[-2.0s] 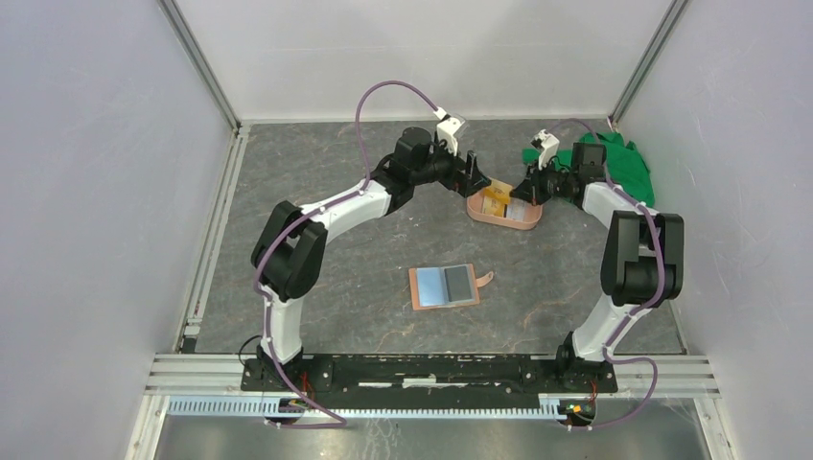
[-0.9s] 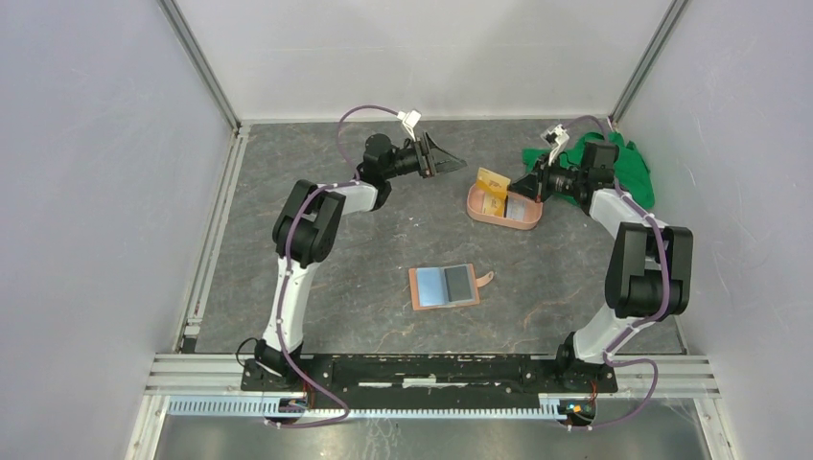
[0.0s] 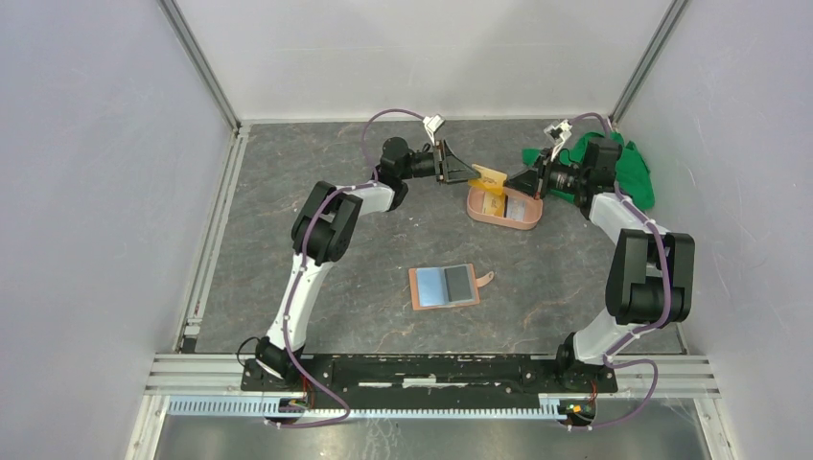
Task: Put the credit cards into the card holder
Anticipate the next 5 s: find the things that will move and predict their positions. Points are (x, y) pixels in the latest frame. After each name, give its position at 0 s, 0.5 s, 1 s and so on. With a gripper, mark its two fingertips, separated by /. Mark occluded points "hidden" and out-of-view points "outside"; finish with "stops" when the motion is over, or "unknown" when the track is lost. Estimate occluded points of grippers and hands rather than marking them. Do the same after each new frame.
yellow credit card: (488, 180) (473, 202) (460, 240) (449, 277) (451, 275) (457, 268) (460, 256) stops
robot's left gripper: (480, 177)/(481, 175) (470, 194)/(470, 194) (459, 248)/(459, 248) (446, 270)/(446, 270) (449, 268)/(449, 268) (412, 240)/(430, 262) (424, 264)/(435, 276) (437, 253)/(448, 261) (451, 258)/(458, 263) (454, 258)/(459, 261) (459, 258)/(459, 258)
robot's right gripper: (506, 182)/(506, 182) (509, 181)/(519, 164) (482, 267)/(481, 235) (466, 280)/(459, 252) (455, 273)/(455, 273) (458, 273)/(458, 273) (465, 258)/(465, 258) stops

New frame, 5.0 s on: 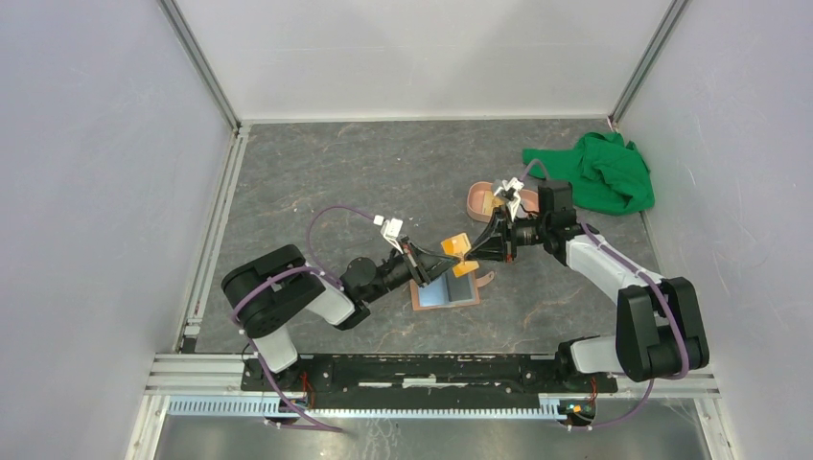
yellow credit card: (459, 253) (449, 270) (441, 285) stops
robot's left gripper: (459, 258)/(459, 258) (441, 273)/(441, 273) (438, 290)/(438, 290) stops
robot's right gripper: (464, 256)/(464, 255) (477, 255)/(479, 236) (474, 272)/(477, 258) (470, 279)/(473, 266) (468, 279)/(470, 271) stops

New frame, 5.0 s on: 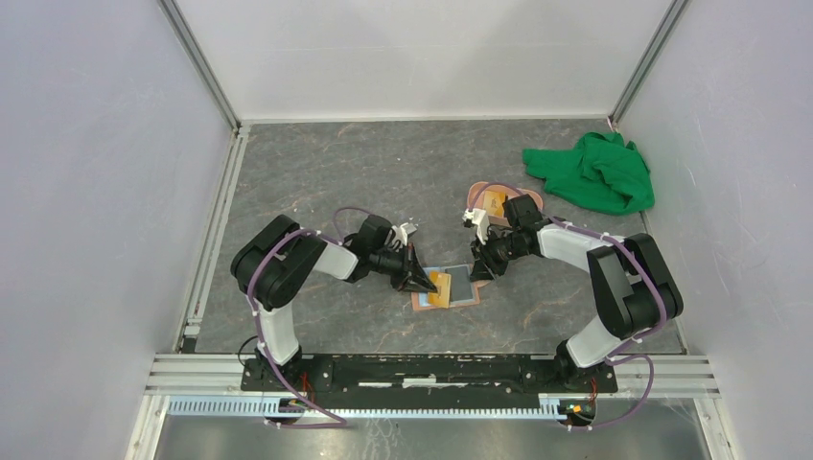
robot's left gripper: (436, 291)/(436, 291) (437, 289)/(437, 289) (439, 288)/(439, 288) (439, 288)/(439, 288) (438, 286)/(438, 286) (442, 287)/(442, 287) (448, 289)/(449, 289) (441, 289)/(448, 285) stops

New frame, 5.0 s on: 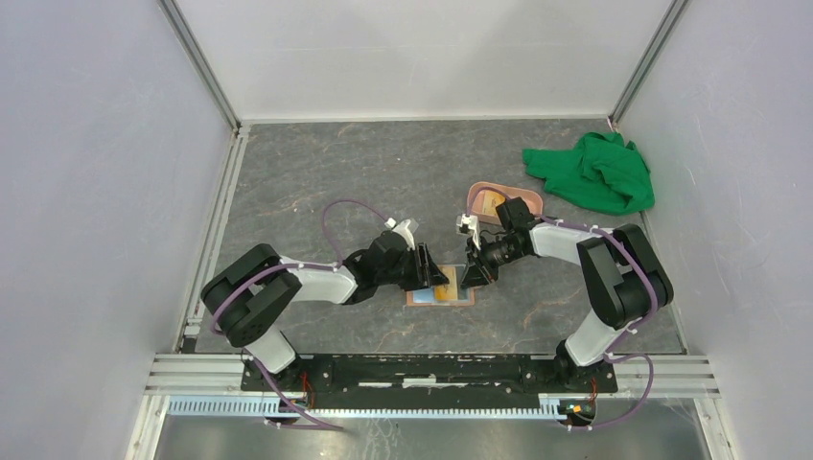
yellow credit card: (446, 283) (452, 286) (459, 286) (462, 286) (462, 286) (465, 285) stops
brown open card holder: (440, 286) (445, 290) (451, 289) (453, 288) stops
robot's left gripper: (435, 282)/(447, 281) (441, 288)/(451, 288) (450, 286)/(460, 286) (444, 282)/(454, 282) (444, 281)/(444, 281) (449, 283)/(449, 283) (457, 283)/(457, 283) (446, 278)/(446, 278) (422, 234)/(449, 252) (442, 238)/(463, 250) (421, 225)/(442, 231)
robot's right gripper: (460, 286)/(461, 283) (461, 285)/(462, 283) (467, 284)/(467, 280) (478, 270)/(479, 266) (481, 269)/(481, 267) (480, 273)/(481, 271) (480, 274)/(481, 272) (491, 263)/(493, 256) (498, 257)/(500, 244) (511, 241)/(516, 226) (520, 217)/(528, 201)

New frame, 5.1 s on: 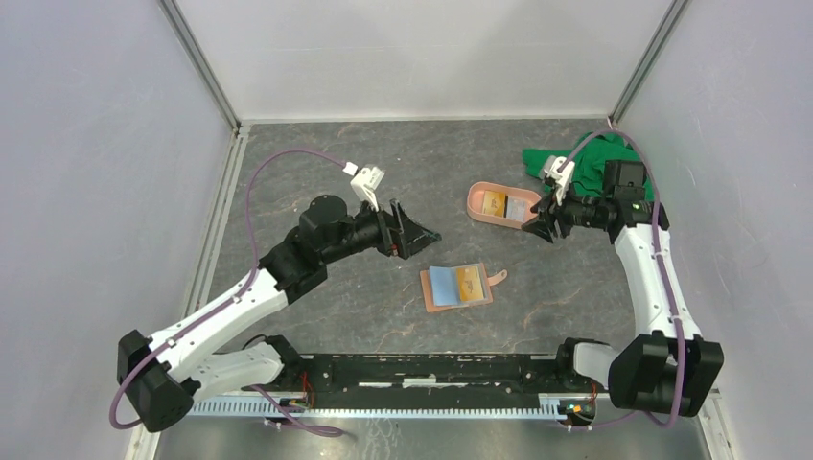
robot's left gripper: (418, 229)/(439, 236) (419, 205)/(438, 225) (435, 223)/(454, 232) (421, 222)/(442, 230) (417, 225)/(439, 233) stops
robot's right gripper: (522, 225)/(531, 209) (521, 205)/(531, 191) (498, 196)/(512, 190) (481, 191)/(507, 187) (483, 195)/(509, 194) (482, 200)/(508, 199) (484, 200)/(506, 198) (486, 197)/(503, 195) (487, 206)/(515, 204) (490, 205)/(519, 203) (493, 195)/(522, 193)

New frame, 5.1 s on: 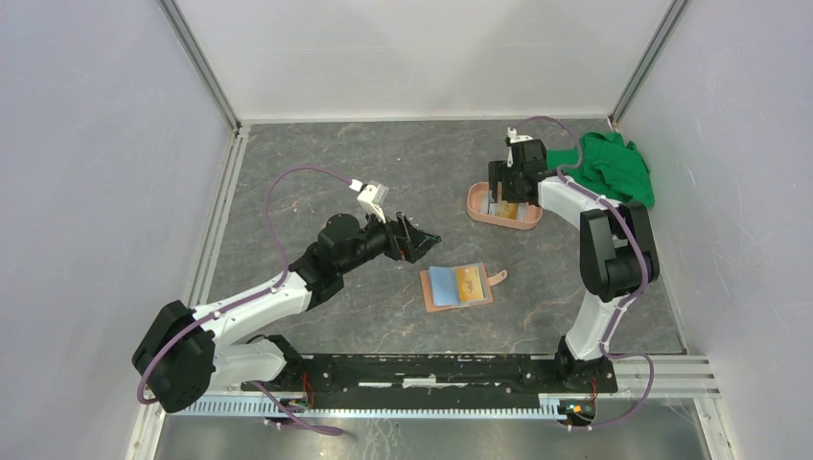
yellow credit card: (507, 207) (506, 207) (506, 207) (505, 207) (502, 206) (496, 203) (493, 201) (504, 201) (506, 195) (502, 190) (498, 185)
robot's left gripper: (417, 229)/(438, 237) (417, 229)/(438, 237) (416, 230)/(438, 238) (416, 230)/(438, 237) (416, 231)/(438, 238) (417, 231)/(438, 238) (417, 232)/(439, 239) (419, 232)/(440, 239) (445, 222)/(462, 224) (465, 200)/(476, 199) (476, 199)/(485, 197)
robot's right gripper: (495, 196)/(524, 195) (496, 203)/(521, 203) (499, 201)/(517, 199) (496, 196)/(519, 193) (491, 202)/(514, 200) (488, 197)/(502, 194) (493, 185)/(494, 185) (504, 187)/(504, 187) (508, 181)/(508, 181) (501, 171)/(501, 171) (499, 167)/(499, 167)

